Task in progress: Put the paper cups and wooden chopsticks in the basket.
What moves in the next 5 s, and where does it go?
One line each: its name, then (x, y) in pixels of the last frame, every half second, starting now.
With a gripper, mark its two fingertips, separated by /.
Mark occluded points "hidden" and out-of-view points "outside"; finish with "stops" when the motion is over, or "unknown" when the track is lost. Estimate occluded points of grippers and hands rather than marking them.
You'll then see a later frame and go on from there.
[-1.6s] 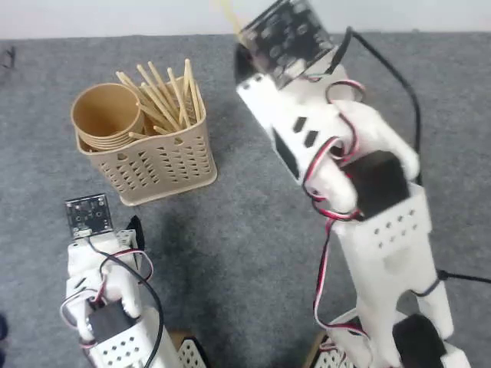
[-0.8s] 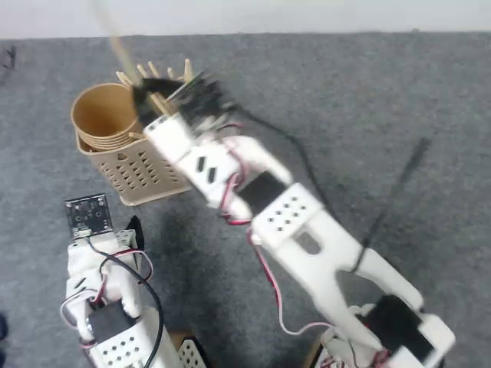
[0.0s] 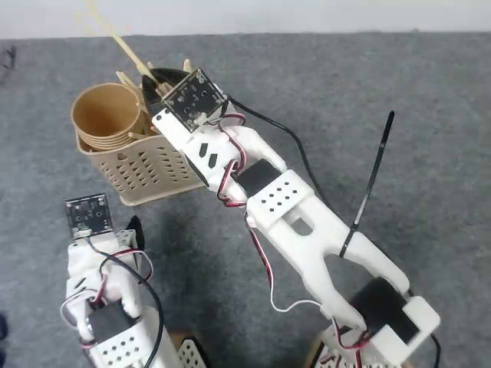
wooden chopstick: (134, 57) (137, 99) (140, 140) (139, 157) (143, 174) (137, 134) (151, 79) (183, 65) (174, 72) (162, 80) (167, 100)
left gripper: (95, 222)/(136, 216) (95, 198)/(145, 190) (94, 174)/(154, 164) (86, 151)/(157, 145) (86, 143)/(159, 138) (73, 188)/(128, 173) (71, 232)/(110, 212) (89, 231)/(130, 217) stops
right gripper: (143, 75)/(151, 69) (168, 124)/(174, 118) (192, 173)/(197, 166) (183, 182)/(187, 175) (175, 190)/(178, 183) (164, 150)/(168, 143) (165, 92)/(171, 87) (178, 71)/(186, 68) (171, 80)/(180, 76) (162, 92)/(171, 87) (162, 92)/(184, 77)

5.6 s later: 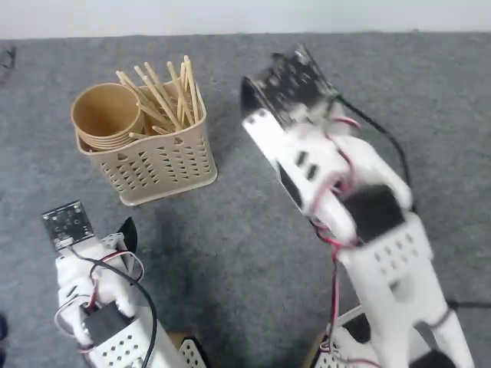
wooden chopstick: (169, 106) (169, 106) (169, 109) (177, 118) (248, 103) (265, 100) stops
beige plastic basket: (147, 143) (147, 143) (148, 146) (162, 144) (235, 135) (254, 132) stops
left gripper: (89, 231)/(130, 217) (90, 232)/(131, 218) (91, 232)/(132, 219) (91, 232)/(132, 219) (91, 232)/(132, 219) (91, 232)/(132, 219) (94, 230)/(136, 218) (131, 229)/(180, 223) (148, 238)/(199, 239) (150, 240)/(201, 243) (144, 241)/(197, 238)
right gripper: (245, 77)/(275, 54) (205, 96)/(236, 77) (187, 113)/(210, 101) (207, 113)/(216, 109) (287, 103)/(297, 101) (317, 93)/(347, 90) (359, 101)/(399, 91) (361, 189)/(389, 179) (368, 200)/(384, 197) (370, 219)/(380, 219) (370, 239)/(377, 240)

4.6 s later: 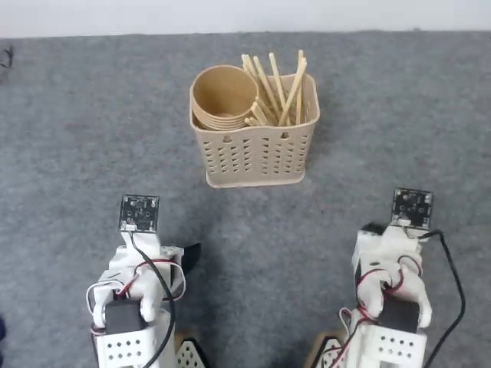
left gripper: (150, 240)/(201, 243) (143, 241)/(196, 237) (141, 241)/(172, 240) (148, 242)/(156, 242) (148, 242)/(154, 242) (143, 242)/(150, 242) stops
right gripper: (371, 225)/(379, 225) (370, 243)/(377, 244) (370, 247)/(377, 248) (370, 247)/(377, 248) (356, 247)/(363, 247) stops

